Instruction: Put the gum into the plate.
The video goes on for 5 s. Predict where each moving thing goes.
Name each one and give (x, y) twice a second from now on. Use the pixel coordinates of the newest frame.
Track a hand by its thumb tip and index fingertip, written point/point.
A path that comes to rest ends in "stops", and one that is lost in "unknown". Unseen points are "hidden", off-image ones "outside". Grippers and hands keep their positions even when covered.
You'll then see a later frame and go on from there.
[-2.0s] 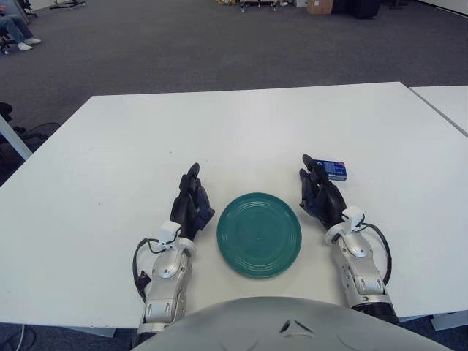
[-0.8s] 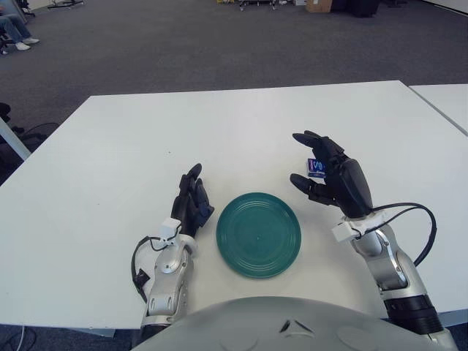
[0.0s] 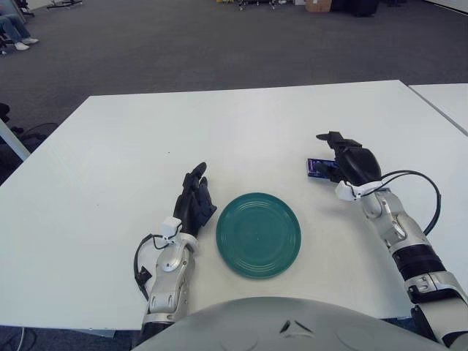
left robot hand: (204, 178)/(204, 163) (204, 177)/(204, 162) (204, 176)/(203, 162) (205, 175)/(204, 160) (206, 174)/(205, 159) (206, 173)/(205, 158) (204, 170)/(202, 155) stops
right robot hand: (316, 165)/(317, 136) (316, 168)/(316, 139) (315, 171)/(316, 143) (314, 176)/(314, 150) (319, 182)/(314, 154) (321, 182)/(314, 156) (322, 174)/(321, 160) (317, 169)/(320, 160) (316, 167)/(319, 158) (314, 166)/(317, 156) (315, 168)/(314, 155)

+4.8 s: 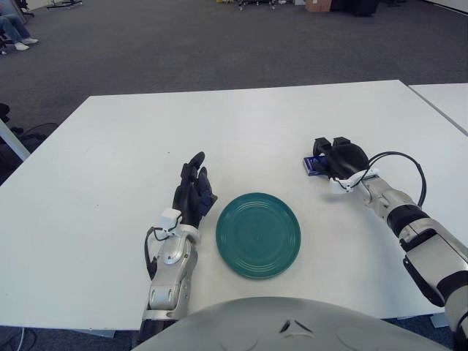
right robot hand: (314, 165)/(316, 155) (317, 174)/(311, 155) (319, 180)/(307, 153) (319, 182)/(306, 154) (317, 180)/(306, 152) (315, 176)/(306, 148) (315, 172)/(309, 143) (315, 172)/(314, 149) (315, 173)/(315, 151) stops

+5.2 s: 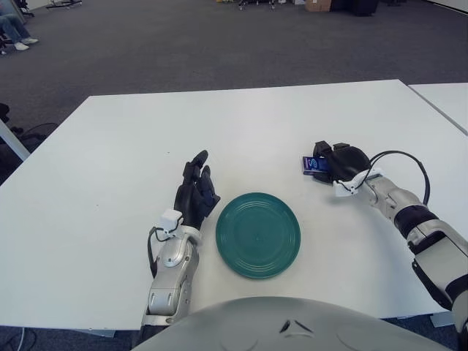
blue gum pack: (322, 166) (319, 157) (315, 154) (311, 150) (299, 162) (279, 172) (268, 184) (257, 202) (253, 215) (256, 221) (259, 223)
right robot hand: (313, 175)/(315, 155) (311, 168)/(312, 146) (308, 166)/(308, 143) (306, 163)/(304, 140) (295, 176)/(292, 151) (279, 187)/(271, 159) (270, 201)/(260, 172) (263, 219)/(249, 188) (261, 230)/(242, 199) (265, 234)/(244, 204) (268, 233)/(242, 202)

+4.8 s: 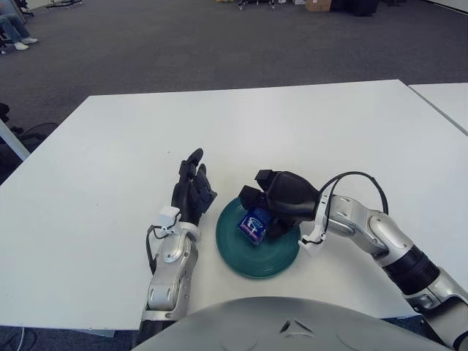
left robot hand: (202, 165)/(201, 149) (197, 164)/(195, 148) (197, 164)/(195, 148) (198, 164)/(195, 149) (199, 164)/(196, 148) (200, 166)/(197, 151) (201, 168)/(198, 153) (202, 171)/(200, 155) (200, 175)/(200, 159) (198, 178)/(199, 163) (195, 180)/(194, 164)
right robot hand: (268, 234)/(245, 205) (267, 231)/(238, 197) (267, 230)/(231, 187) (266, 220)/(232, 168) (267, 189)/(248, 142) (278, 164)/(271, 127) (291, 150)/(290, 127) (299, 148)/(299, 133) (305, 154)/(306, 139) (310, 160)/(311, 145) (309, 165)/(309, 150)

